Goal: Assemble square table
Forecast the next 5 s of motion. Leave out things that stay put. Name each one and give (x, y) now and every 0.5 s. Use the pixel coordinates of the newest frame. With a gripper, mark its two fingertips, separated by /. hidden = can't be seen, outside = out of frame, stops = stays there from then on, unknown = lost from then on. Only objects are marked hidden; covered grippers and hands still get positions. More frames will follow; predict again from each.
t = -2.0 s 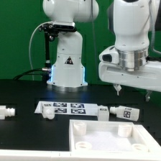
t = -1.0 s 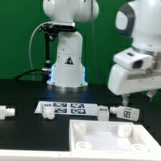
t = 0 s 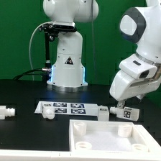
white table leg: (126, 113) (126, 113) (126, 113) (126, 113) (126, 113) (126, 113) (124, 110) (119, 93) (122, 90) (131, 87) (124, 91)
gripper: (123, 107)/(136, 103) (125, 108)/(137, 103) (127, 109)/(139, 105) (128, 110)/(138, 107) (128, 111)/(138, 109) (126, 114)/(138, 113) (128, 114)/(135, 114) (126, 96)/(133, 96) (118, 90)/(126, 90) (126, 84)/(137, 82) (119, 86)/(131, 85)

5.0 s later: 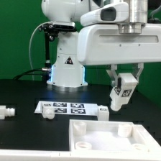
white table leg: (124, 91) (122, 102) (133, 110) (144, 118) (143, 122) (144, 124) (145, 127) (142, 129) (140, 130) stops
gripper: (119, 86)/(131, 85) (115, 95)/(128, 95) (130, 97)/(143, 97) (139, 108)/(152, 108) (136, 114)/(150, 114) (135, 116)/(149, 116) (139, 117)/(152, 117) (135, 122)/(148, 121) (134, 123)/(148, 122) (137, 125)/outside (126, 125)/(155, 120)

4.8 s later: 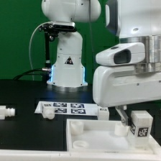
gripper: (132, 125)/(160, 120) (128, 125)/(153, 121) (134, 123)/(148, 123) (139, 122)/(151, 124) (141, 123)/(151, 125) (133, 120)/outside (126, 123)/(158, 121) (132, 124)/(152, 122) (131, 123)/(146, 124) (132, 122)/(141, 125) (127, 118)/(157, 123)

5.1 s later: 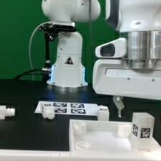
gripper: (127, 117)/(160, 122) (127, 122)/(160, 121) (136, 121)/(151, 122) (137, 121)/(149, 124) (139, 121)/(150, 125) (126, 121)/(159, 125) (129, 123)/outside (137, 123)/(152, 125) (137, 123)/(149, 126) (141, 122)/(149, 126) (135, 121)/outside

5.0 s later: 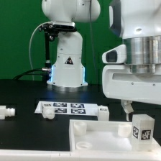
gripper: (135, 121)/outside (130, 123)/outside (134, 125)/(155, 125) (135, 124)/(150, 126) (141, 123)/(148, 127) (144, 123)/(145, 128) (139, 119)/(149, 128) (137, 104)/(160, 111) (133, 99)/(159, 106) (133, 96)/(159, 102) (124, 96)/(153, 100)

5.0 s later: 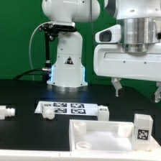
gripper: (124, 96)/(153, 100) (120, 99)/(151, 101) (107, 109)/(133, 110) (101, 104)/(126, 103) (99, 102)/(124, 101) (99, 104)/(123, 102) (97, 104)/(121, 105) (95, 105)/(118, 107) (95, 106)/(118, 110) (98, 108)/(121, 109) (94, 112)/(117, 113)

